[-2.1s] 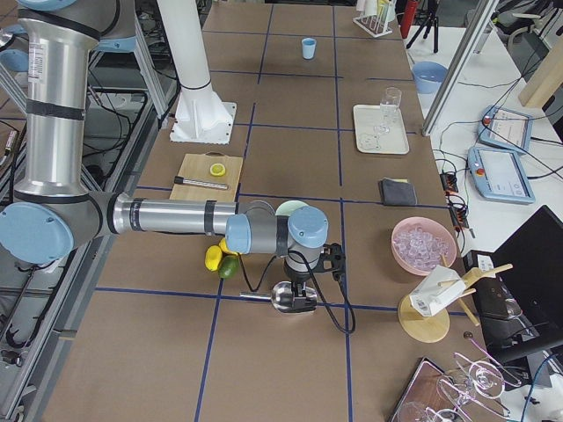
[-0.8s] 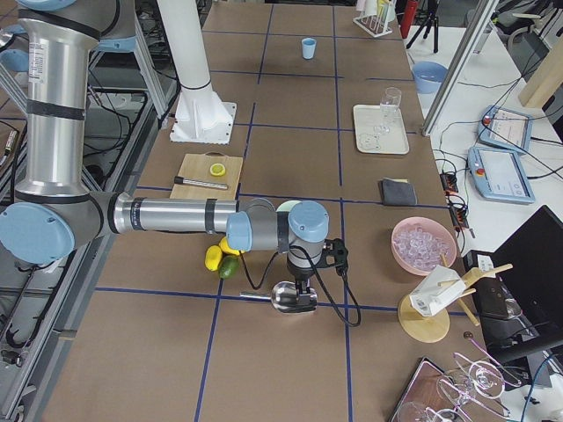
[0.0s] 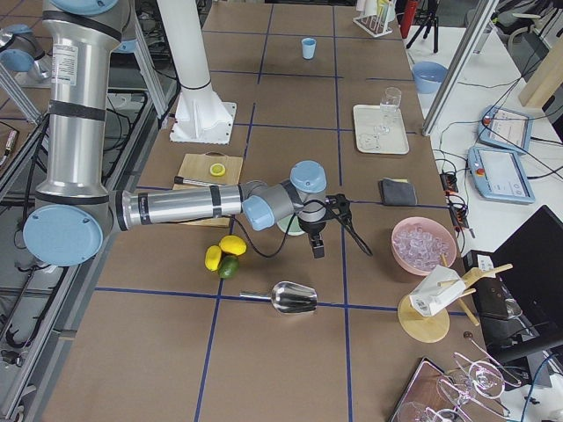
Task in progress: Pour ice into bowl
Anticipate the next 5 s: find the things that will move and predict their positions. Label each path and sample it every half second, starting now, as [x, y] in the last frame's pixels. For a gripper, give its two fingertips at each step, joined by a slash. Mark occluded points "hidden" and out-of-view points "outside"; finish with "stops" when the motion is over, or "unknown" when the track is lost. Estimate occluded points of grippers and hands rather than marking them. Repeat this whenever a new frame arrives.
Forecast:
pale green bowl: [295, 217] [295, 217] [295, 217] [296, 218] [304, 187] [312, 155] [315, 132] [312, 120] [309, 107] stops
robot's right gripper: [311, 232]/[318, 256] [301, 215]/[303, 238] [295, 222]/[296, 241] [293, 229]/[294, 241] [298, 220]/[298, 221] [312, 178]/[312, 179] [310, 135]/[310, 136] [306, 117]/[305, 118] [307, 113]/[307, 114] [303, 116]/[303, 117] [313, 108]/[311, 118]

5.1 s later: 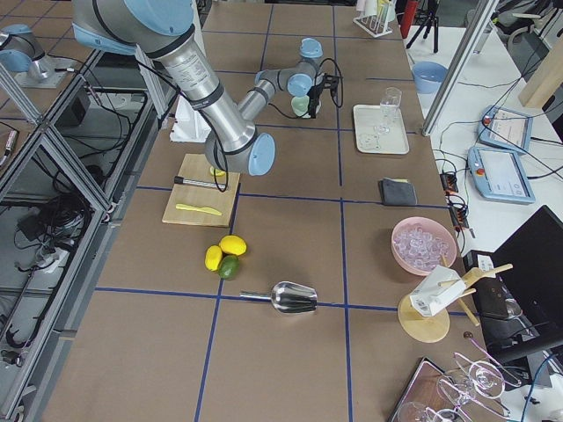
robot's left gripper: outside/[311, 1] outside/[311, 0] outside outside outside outside outside/[329, 6] [324, 14]/[319, 22] [314, 23]/[311, 31] [309, 29]/[307, 37] [307, 34]/[304, 43]
robot's right gripper: [318, 106]/[315, 118] [337, 117]/[336, 135] [337, 164]/[344, 184] [323, 230]/[334, 255] [297, 270]/[304, 300] [295, 273]/[301, 303] [294, 274]/[300, 304] [293, 275]/[299, 305] [292, 276]/[297, 307] stops

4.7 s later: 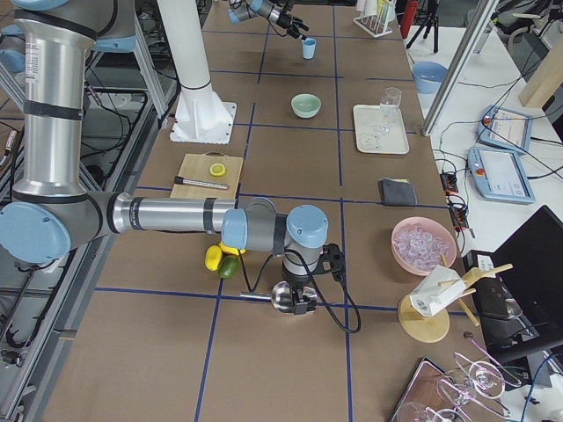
robot's left gripper: [308, 30]/[306, 39] [307, 37]/[304, 46] [308, 44]/[305, 54] [308, 45]/[306, 55] [308, 45]/[306, 55] [309, 46]/[307, 56] [312, 47]/[311, 56] [315, 50]/[313, 58] [316, 51]/[315, 57] [322, 48]/[318, 56] [327, 52]/[320, 62]

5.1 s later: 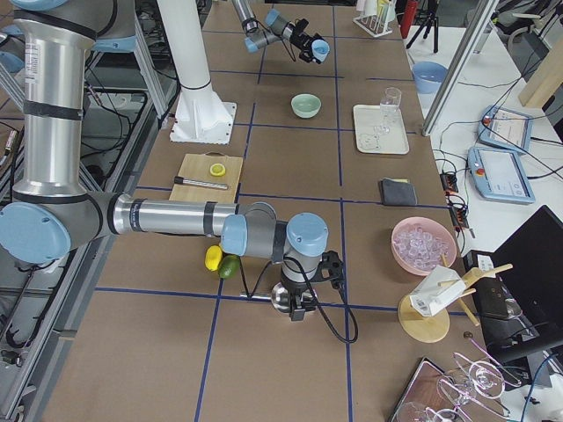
light blue cup: [320, 50] [318, 61] [316, 71] [315, 79] [315, 80] [315, 82] [316, 81] [317, 79] [318, 77] [322, 68] [324, 57]
robot's left gripper: [328, 54]/[321, 63] [332, 63]/[325, 74] [332, 70]/[324, 81] [325, 78]/[318, 89] [323, 81]/[318, 90] [325, 78]/[321, 85] [327, 75]/[324, 80] [327, 74]/[324, 79] [330, 73]/[325, 82] [336, 71]/[327, 82] [334, 59]/[326, 69]
robot's right gripper: [289, 283]/[293, 314] [285, 288]/[288, 320] [281, 291]/[283, 323] [281, 292]/[282, 325] [280, 293]/[282, 326] [277, 295]/[278, 328] [276, 297]/[276, 330] [275, 298]/[274, 332] [273, 300]/[272, 334] stops

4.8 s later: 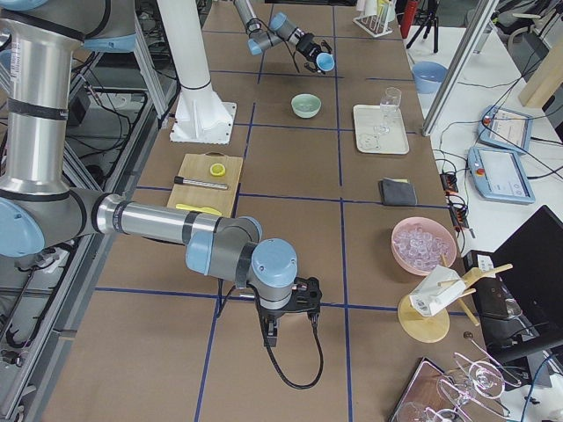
light blue cup: [325, 62] [322, 49] [320, 37] [318, 33] [316, 37] [315, 41] [313, 44] [311, 46] stops
robot's left gripper: [334, 63]/[326, 74] [330, 54]/[324, 62] [322, 43]/[318, 48] [323, 33]/[322, 39] [320, 42]/[318, 48] [318, 46]/[317, 52] [315, 49]/[314, 55] [314, 50]/[313, 56] [314, 49]/[313, 56] [313, 47]/[312, 55] [314, 43]/[311, 51]

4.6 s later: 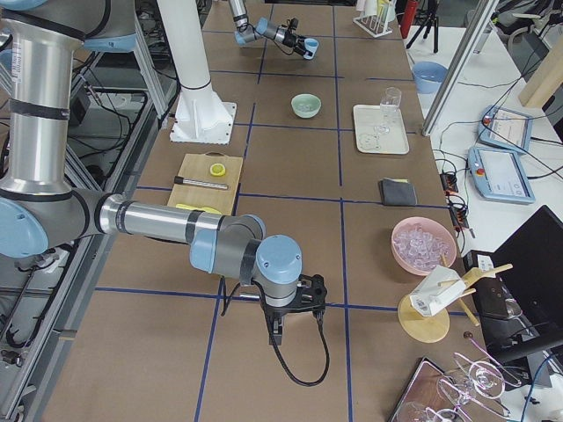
robot's left gripper: [313, 47]/[312, 55] [313, 42]/[311, 50] [313, 36]/[310, 44] [321, 30]/[316, 39] [336, 15]/[329, 28] outside/[341, 10] outside/[337, 2] outside outside outside outside
robot's right gripper: [277, 301]/[276, 336] [277, 301]/[276, 335] [279, 300]/[278, 335] [279, 299]/[279, 334] [279, 299]/[279, 334] [279, 300]/[279, 334] [281, 297]/[281, 332] [291, 277]/[293, 310] [301, 221]/[306, 249] [314, 158]/[319, 182] [306, 123]/[308, 143]

